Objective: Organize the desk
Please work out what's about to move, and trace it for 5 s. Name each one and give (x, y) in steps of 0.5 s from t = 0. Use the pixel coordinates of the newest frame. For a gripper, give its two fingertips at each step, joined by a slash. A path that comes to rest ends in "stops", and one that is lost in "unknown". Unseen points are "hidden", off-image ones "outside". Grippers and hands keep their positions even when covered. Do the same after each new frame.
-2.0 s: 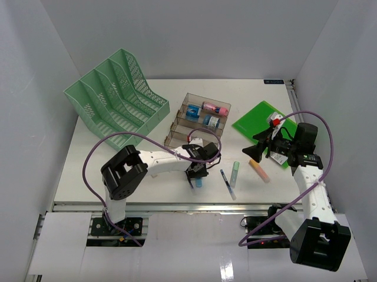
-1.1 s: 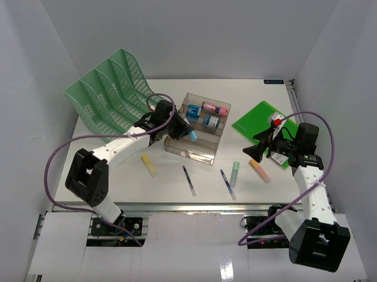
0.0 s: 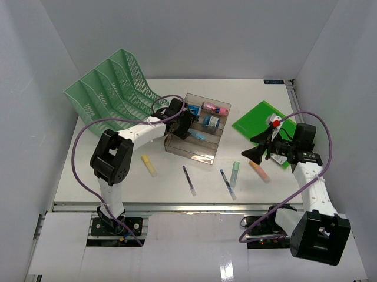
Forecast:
green highlighter: (234, 174) (234, 174) hidden hidden hidden hidden (215, 145) (199, 132) (196, 133) stops
robot's left gripper: (189, 133)/(196, 120) (180, 135)/(192, 130) (147, 153)/(163, 154) (142, 155)/(159, 155) (140, 154)/(156, 154) (140, 157)/(157, 155) (146, 175)/(162, 169) (146, 173)/(161, 166) (145, 172)/(160, 164) (144, 170)/(156, 165) (147, 168)/(152, 166)
robot's right gripper: (241, 152)/(250, 139) (241, 188)/(233, 169) (245, 185)/(230, 170) (240, 178)/(230, 169) (238, 175)/(233, 171) (236, 169)/(233, 164) (210, 144)/(210, 138) (202, 131)/(205, 125) (202, 139)/(210, 122) (232, 148)/(241, 133) (237, 147)/(246, 132)

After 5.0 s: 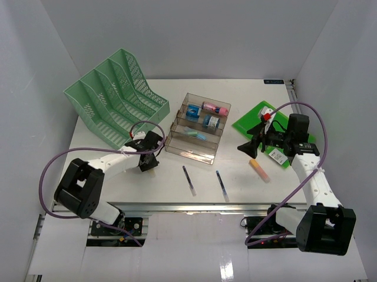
yellow highlighter: (150, 166) (169, 147) (190, 130) (197, 130) (201, 132) (201, 132) (201, 132) hidden hidden (201, 132) (201, 132)
orange highlighter: (259, 170) (259, 170) (259, 170) (259, 170) (259, 170) (259, 170) (257, 171) (242, 162) (219, 148) (199, 136) (200, 136)
robot's left gripper: (147, 168)/(152, 166) (172, 144)/(175, 141) (193, 128)/(195, 125) (195, 133)/(198, 124) (191, 127)/(198, 114) (163, 136)/(178, 138) (153, 148)/(169, 155) (154, 153)/(170, 157) (163, 175)/(175, 172) (168, 181)/(182, 175) (182, 177)/(192, 174)
robot's right gripper: (237, 147)/(246, 132) (239, 146)/(248, 131) (241, 146)/(250, 132) (241, 146)/(251, 132) (249, 154)/(261, 141) (256, 176)/(268, 165) (255, 174)/(259, 170) (241, 160)/(244, 155) (203, 132)/(204, 128) (199, 135)/(203, 120) (232, 140)/(242, 125)

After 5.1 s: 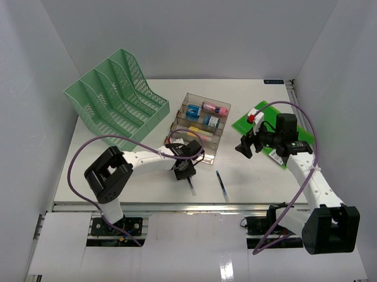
dark purple pen: (189, 180) (188, 182) (191, 157) (190, 139) (189, 145) stops
blue pen: (223, 186) (223, 186) (223, 186) (223, 186) (223, 186) (223, 186) (223, 186) (223, 186) (221, 184) (206, 168) (195, 144)
robot's left gripper: (183, 178)/(191, 175) (186, 179)/(187, 178) (184, 148)/(185, 147) (185, 137)/(185, 135) (184, 142)/(188, 132) (179, 138)/(191, 130) (157, 153)/(170, 151) (152, 158)/(165, 155) (151, 159)/(164, 157) (152, 163)/(164, 160) (154, 167)/(166, 164)
robot's right gripper: (235, 148)/(245, 134) (235, 149)/(245, 134) (235, 149)/(244, 135) (235, 150)/(245, 135) (233, 156)/(241, 140) (218, 186)/(219, 167) (218, 190)/(225, 172) (217, 184)/(220, 177) (214, 186)/(214, 185) (194, 160)/(194, 159) (187, 142)/(188, 141)

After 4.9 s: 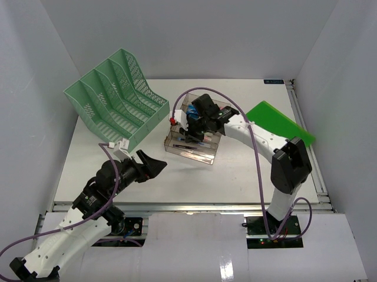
blue pen: (194, 142) (197, 151) (198, 156) stops
green plastic folder: (274, 134) (274, 134) (274, 134) (274, 134) (275, 134) (276, 133) (274, 137) (268, 146) (264, 142) (256, 126) (213, 113)
robot's left gripper: (154, 166)/(166, 162) (156, 170)/(168, 167) (162, 175)/(173, 172) (165, 175)/(175, 174) (167, 177)/(176, 175) (189, 169)/(198, 165) (224, 150)/(235, 143) (242, 143)/(253, 135) (248, 139)/(250, 138) (246, 130)/(248, 130) (204, 113)/(206, 114)
robot's right gripper: (185, 141)/(186, 140) (190, 145)/(192, 136) (230, 140)/(242, 125) (251, 156)/(263, 142) (258, 145)/(261, 141) (259, 144)/(261, 142) (260, 145)/(261, 144) (256, 153)/(257, 152) (252, 158)/(257, 153) (254, 145)/(272, 129) (255, 125)/(277, 111)

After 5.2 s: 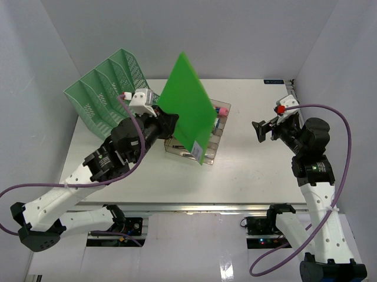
green plastic folder: (188, 109) (125, 90) (110, 84) (111, 83) (112, 91) (111, 93) (110, 90) (110, 93) (110, 93) (108, 92) (112, 95)
robot's left gripper: (175, 114)/(177, 114) (119, 100)/(122, 99) (104, 86)/(106, 86) (110, 73)/(112, 72) (113, 89)/(115, 89) (110, 85)/(111, 85) (109, 81)/(110, 80) (110, 84)/(112, 83) (107, 86)/(109, 85) (104, 83)/(105, 83) (110, 93)/(114, 91)
robot's right gripper: (253, 121)/(274, 109) (246, 138)/(264, 128) (247, 136)/(265, 126) (248, 135)/(267, 126) (248, 135)/(267, 125) (249, 135)/(268, 125) (249, 135)/(268, 125) (249, 135)/(268, 125) (251, 134)/(271, 125) stops

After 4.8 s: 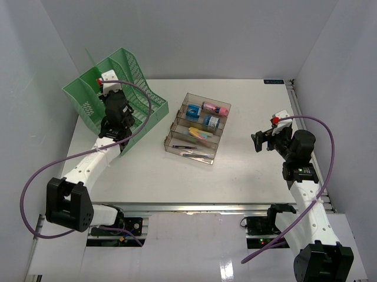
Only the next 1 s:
robot's left gripper: (108, 89)/(110, 88) (114, 97)/(135, 92) (140, 118)/(157, 127)
robot's right gripper: (252, 134)/(272, 125) (252, 135)/(272, 125) (247, 144)/(263, 135)

